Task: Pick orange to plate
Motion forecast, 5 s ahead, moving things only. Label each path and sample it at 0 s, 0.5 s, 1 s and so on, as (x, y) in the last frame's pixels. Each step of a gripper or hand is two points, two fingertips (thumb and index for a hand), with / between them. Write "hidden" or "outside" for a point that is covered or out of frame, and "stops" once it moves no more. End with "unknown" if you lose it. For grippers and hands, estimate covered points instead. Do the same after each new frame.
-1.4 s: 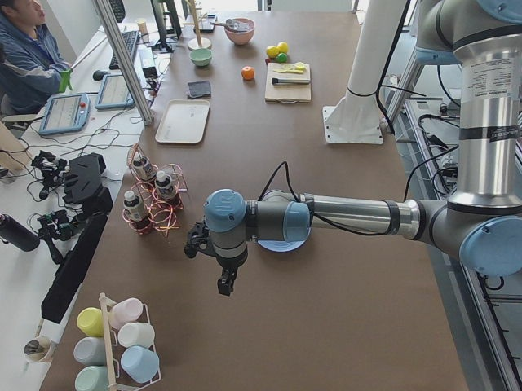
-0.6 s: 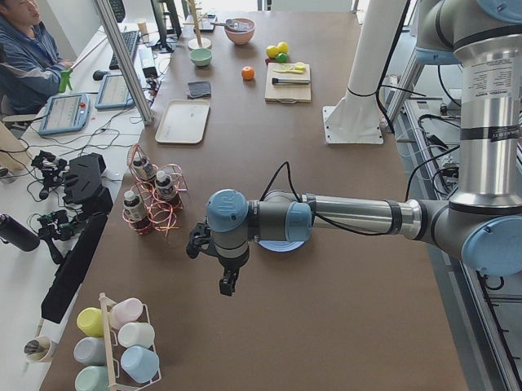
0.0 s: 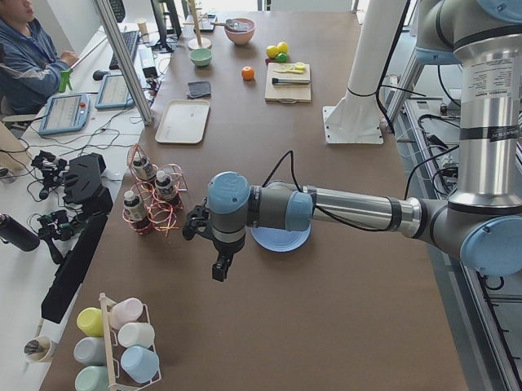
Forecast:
blue plate: (281, 225) (281, 225) (281, 225) (281, 225) (281, 225) (281, 225) (275, 211) (261, 180) (248, 149) (246, 133) (249, 125)
robot's left gripper: (222, 276)/(235, 248) (212, 270)/(228, 244) (223, 266)/(236, 240) (248, 272)/(257, 248) (261, 267)/(268, 245) (265, 260)/(270, 245) (272, 247)/(273, 245) (270, 218)/(270, 217) (243, 175)/(244, 174) (243, 143)/(243, 143) (252, 132)/(252, 131)

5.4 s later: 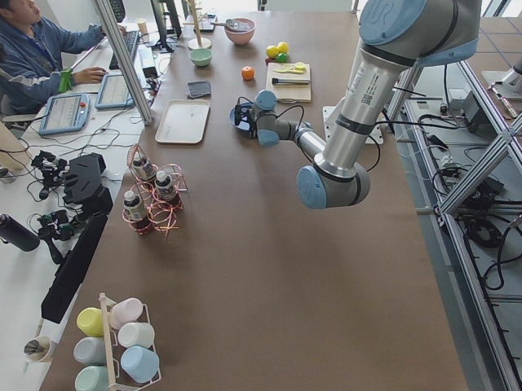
robot's left gripper: (250, 133)/(250, 132) (242, 138)/(242, 127) (216, 162)/(219, 141) (194, 206)/(203, 182) (190, 249)/(204, 222) (201, 276)/(216, 248) (212, 273)/(225, 245) (217, 272)/(229, 244) (219, 273)/(231, 244) (219, 273)/(231, 245) (224, 278)/(235, 249)
robot's right gripper: (262, 8)/(260, 2) (259, 7)/(257, 1) (247, 16)/(247, 10) (239, 37)/(240, 30) (240, 47)/(241, 38) (243, 59)/(244, 50) (245, 71)/(245, 62) (245, 76)/(246, 67) (245, 77)/(246, 68) (243, 74)/(244, 67) (239, 83)/(243, 76)

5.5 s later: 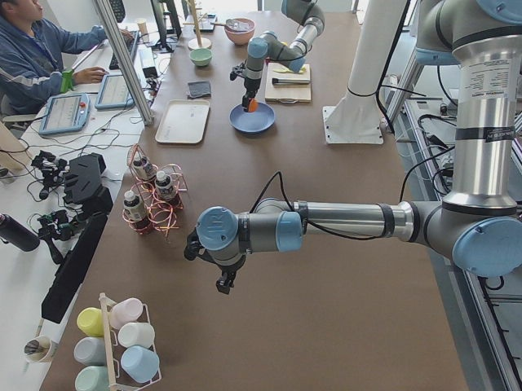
orange: (250, 105) (250, 110) (250, 114) stops
hand on the right: (124, 37)/(134, 38) (124, 37)/(134, 38) (124, 37)/(134, 38) (124, 37)/(134, 38) (124, 37)/(134, 38) (124, 37)/(134, 38) (124, 37)/(134, 38) (124, 37)/(134, 38) (115, 40)/(123, 42) (97, 45)/(103, 49) (79, 51)/(82, 55)
robot's left gripper: (230, 284)/(242, 255) (234, 287)/(245, 258) (234, 287)/(245, 258) (234, 291)/(245, 261) (235, 298)/(243, 267) (234, 296)/(242, 266) (234, 295)/(241, 265) (232, 293)/(241, 263) stops
robot's right gripper: (244, 108)/(249, 100) (245, 117)/(251, 108) (245, 118)/(250, 108) (235, 108)/(241, 97) (229, 70)/(233, 61) (238, 37)/(238, 28) (252, 11)/(251, 2) (264, 6)/outside stops

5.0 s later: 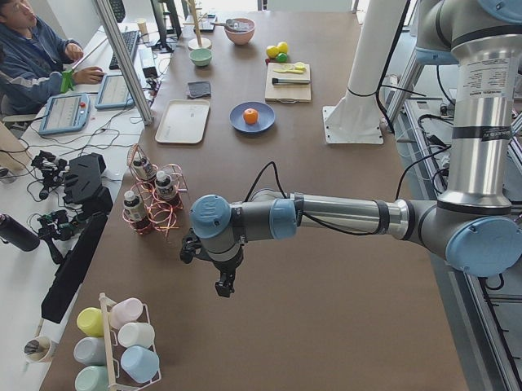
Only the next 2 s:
hand on the left: (98, 69)/(104, 73) (96, 67)/(103, 71) (91, 66)/(100, 68) (82, 66)/(96, 66) (79, 71)/(93, 70)
hand on the right: (79, 51)/(82, 55) (77, 57)/(80, 62) (76, 61)/(78, 66) (72, 62)/(74, 67) (58, 67)/(55, 73)

